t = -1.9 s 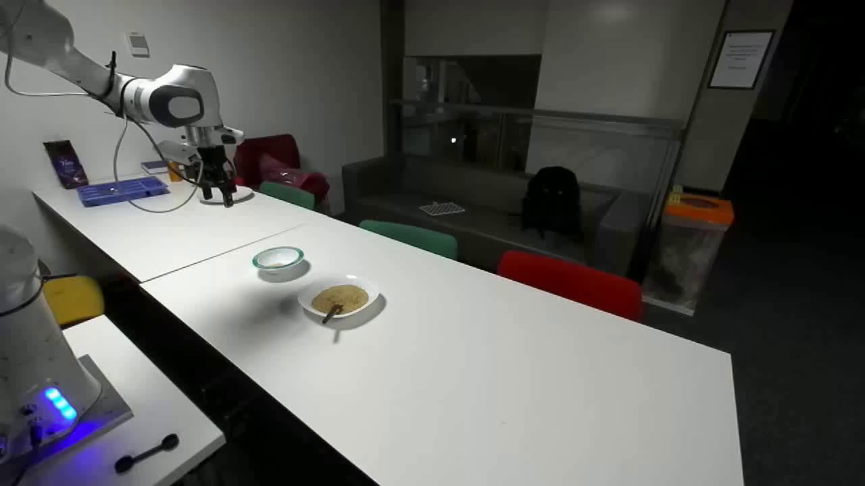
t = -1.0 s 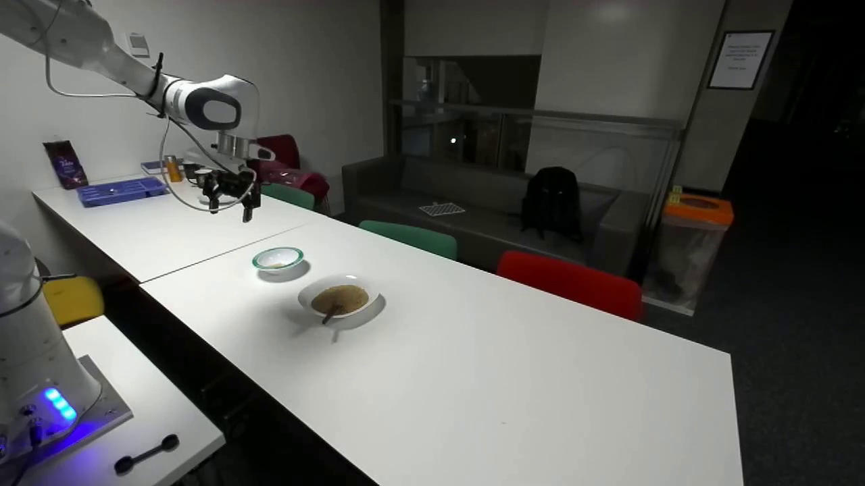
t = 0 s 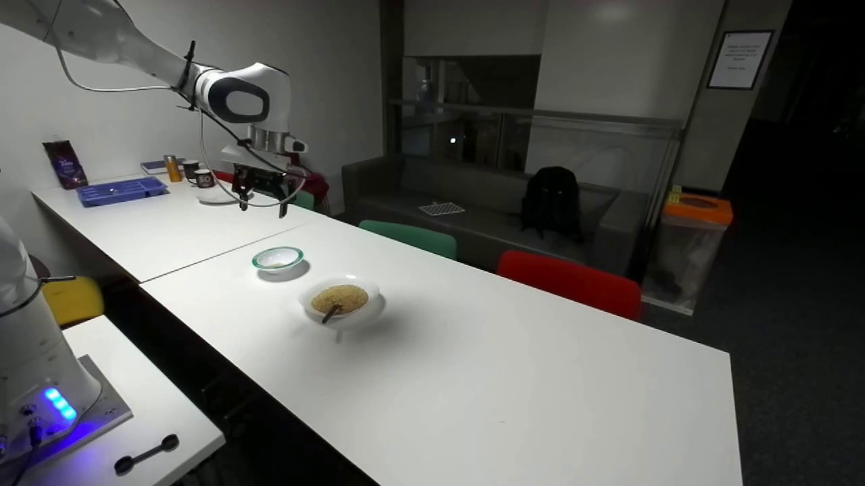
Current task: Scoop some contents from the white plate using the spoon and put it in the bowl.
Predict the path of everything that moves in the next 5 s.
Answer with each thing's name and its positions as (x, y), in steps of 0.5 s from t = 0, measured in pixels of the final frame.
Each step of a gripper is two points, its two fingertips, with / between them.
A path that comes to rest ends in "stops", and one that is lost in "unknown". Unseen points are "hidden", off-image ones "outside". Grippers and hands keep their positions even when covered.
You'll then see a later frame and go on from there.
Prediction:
gripper: (281, 218)/(247, 212) (304, 230)/(269, 231) (328, 239)/(293, 243) (325, 261)/(289, 262) (319, 267)/(284, 267) (327, 267)/(293, 270) (331, 294)/(297, 295) (343, 306)/(310, 305) (349, 311)/(317, 309) (344, 313)/(327, 313) (340, 315)/(335, 314)

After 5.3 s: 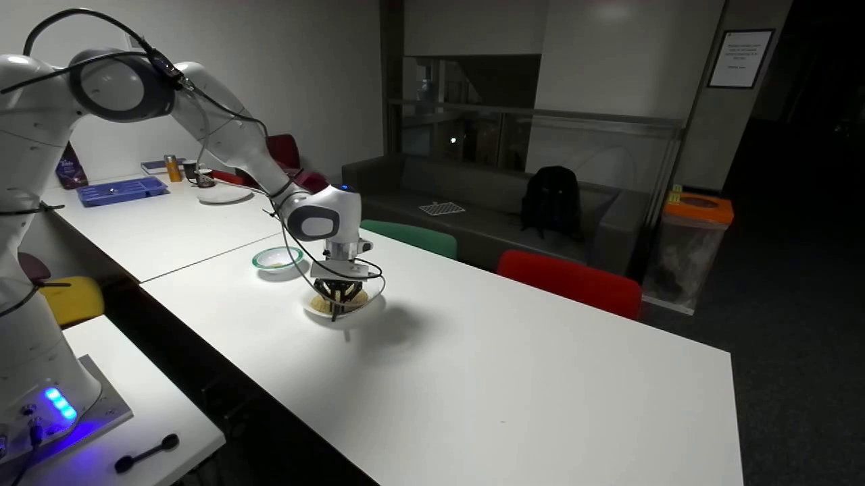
metal spoon: (338, 306) (342, 298) (346, 289) (339, 281) (327, 271) (310, 263) (299, 257) (294, 253) (288, 250) (283, 247) (276, 246)
gripper: (340, 314)/(335, 314) (345, 303)/(340, 303) (350, 296)/(346, 296) (343, 291)/(338, 291) (331, 280)/(326, 280) (313, 275)/(308, 276) (303, 270)/(299, 270) (297, 266)/(293, 266) (293, 262)/(289, 262) (286, 258)/(282, 258) (280, 257)/(275, 257)

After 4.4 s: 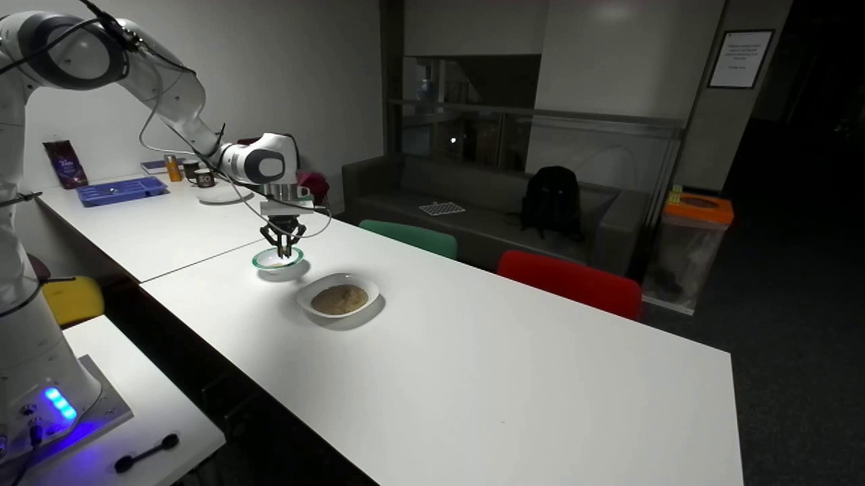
gripper: (288, 258)/(284, 259) (281, 257)/(276, 257) (278, 257)/(274, 258) (278, 259)/(274, 259) (279, 260)/(275, 260) (279, 262)/(274, 262) (279, 262)/(275, 262) (280, 261)/(276, 261) (278, 260)/(273, 259) (273, 259)/(269, 259) (269, 258)/(265, 257)

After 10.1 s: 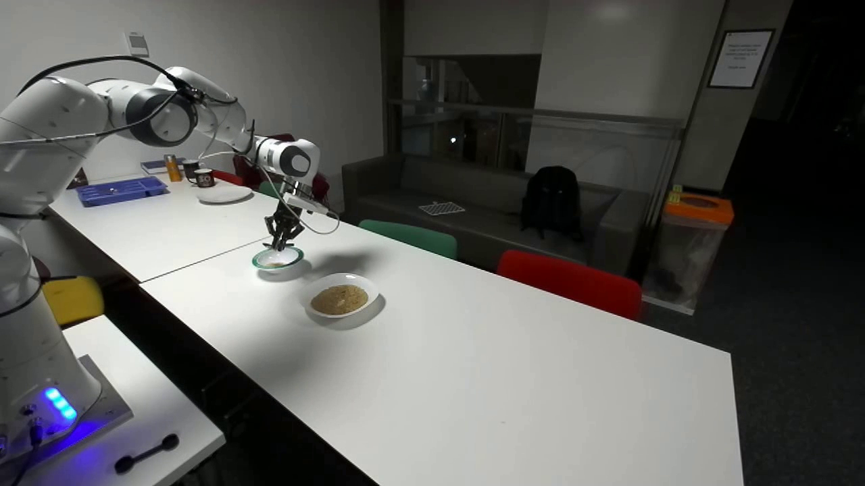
metal spoon: (278, 246) (275, 251) (276, 255) (277, 259) stops
gripper: (279, 252)/(275, 251) (275, 256)/(271, 256) (276, 262)/(272, 262) (278, 265)/(274, 265) (281, 265)/(277, 265) (282, 264)/(279, 264) (283, 261)/(279, 261) (292, 259)/(273, 258) (297, 254)/(271, 252) (300, 223)/(273, 220) (307, 195)/(278, 192)

